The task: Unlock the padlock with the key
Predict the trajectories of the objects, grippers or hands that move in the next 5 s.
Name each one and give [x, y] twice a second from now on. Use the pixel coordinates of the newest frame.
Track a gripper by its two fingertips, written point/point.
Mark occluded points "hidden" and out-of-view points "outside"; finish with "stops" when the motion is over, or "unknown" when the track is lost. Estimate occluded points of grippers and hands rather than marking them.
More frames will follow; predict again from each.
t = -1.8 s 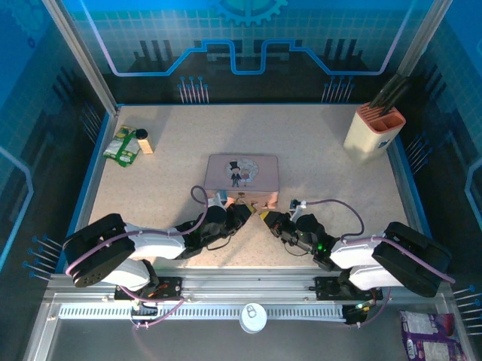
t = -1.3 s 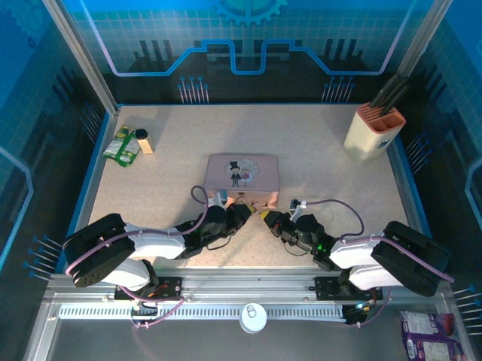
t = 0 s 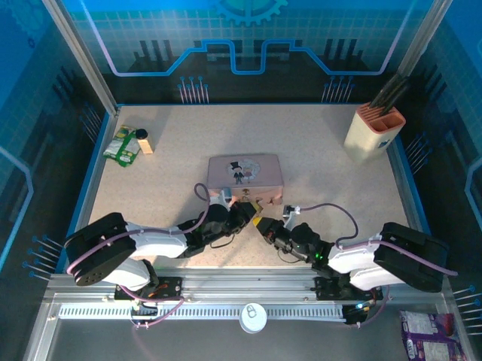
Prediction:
small brass padlock: [255, 206] [250, 208] [245, 211] [241, 214] [245, 217] [244, 217] hidden hidden [244, 217] stops
small silver key: [256, 217] [260, 217] [263, 218] [265, 218] [262, 220] [256, 224] [251, 227] [252, 222] [254, 214] [253, 208] [254, 207]
robot's left gripper: [257, 208]/[257, 207] [257, 210]/[258, 209] [246, 212]/[248, 211] [239, 221]/[241, 220] [236, 214]/[246, 217] [246, 215]/[252, 225] [252, 224]/[254, 228] [254, 222]/[254, 222] [251, 207]/[251, 207] stops
robot's right gripper: [255, 220]/[255, 221] [266, 216]/[266, 217] [278, 215]/[278, 215] [268, 219]/[268, 219] [265, 223]/[265, 222] [258, 229]/[258, 229] [254, 231]/[255, 230] [253, 230]/[255, 226] [258, 216]/[262, 210] [256, 210]/[256, 207] [256, 210]/[256, 208]

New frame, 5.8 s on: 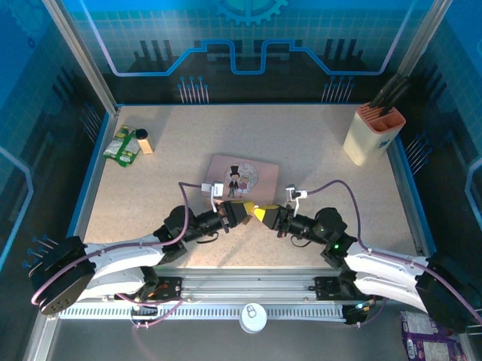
small silver key: [255, 207] [264, 210] [269, 211] [268, 212] [270, 213] [269, 212] [268, 213] [263, 219] [256, 230] [259, 226] [263, 225]
robot's left gripper: [253, 203]/[253, 203] [242, 202]/[248, 204] [224, 224]/[236, 223] [235, 221]/[247, 221] [231, 217]/[242, 216] [225, 216]/[236, 215] [230, 216]/[237, 216] [237, 216]/[243, 216] [243, 213]/[248, 211] [249, 209]/[250, 208] [250, 208]/[250, 207]
robot's right gripper: [257, 210]/[257, 209] [265, 209]/[265, 209] [272, 214]/[272, 214] [273, 213]/[273, 213] [274, 214]/[274, 214] [273, 214]/[273, 213] [271, 215]/[272, 214] [268, 223]/[268, 223] [259, 234]/[259, 234] [265, 229]/[265, 229] [265, 228]/[265, 228]

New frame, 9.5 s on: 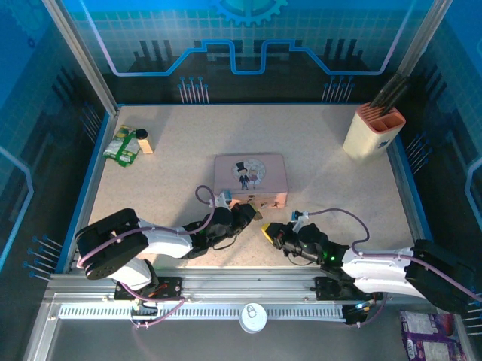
small brass padlock: [255, 214] [256, 214] [258, 214] [260, 214] [257, 215] [254, 216] [251, 217] [249, 217] stops
small silver key: [262, 224] [264, 223] [265, 223] [266, 222] [263, 223] [259, 224] [256, 224] [254, 225] hidden [250, 225] [250, 225]
robot's left gripper: [255, 208]/[255, 208] [256, 209]/[257, 208] [258, 209]/[259, 208] [259, 209]/[260, 209] [259, 209]/[259, 209] [254, 212]/[254, 212] [249, 212]/[250, 211] [249, 212]/[250, 212] [248, 213]/[248, 212] stops
robot's right gripper: [264, 227]/[264, 228] [265, 226]/[265, 226] [266, 225]/[266, 226] [267, 224]/[267, 225] [265, 222]/[265, 223] [274, 213]/[282, 220] [261, 238]/[272, 230] [255, 229]/[260, 223] [252, 226]/[255, 223] stops

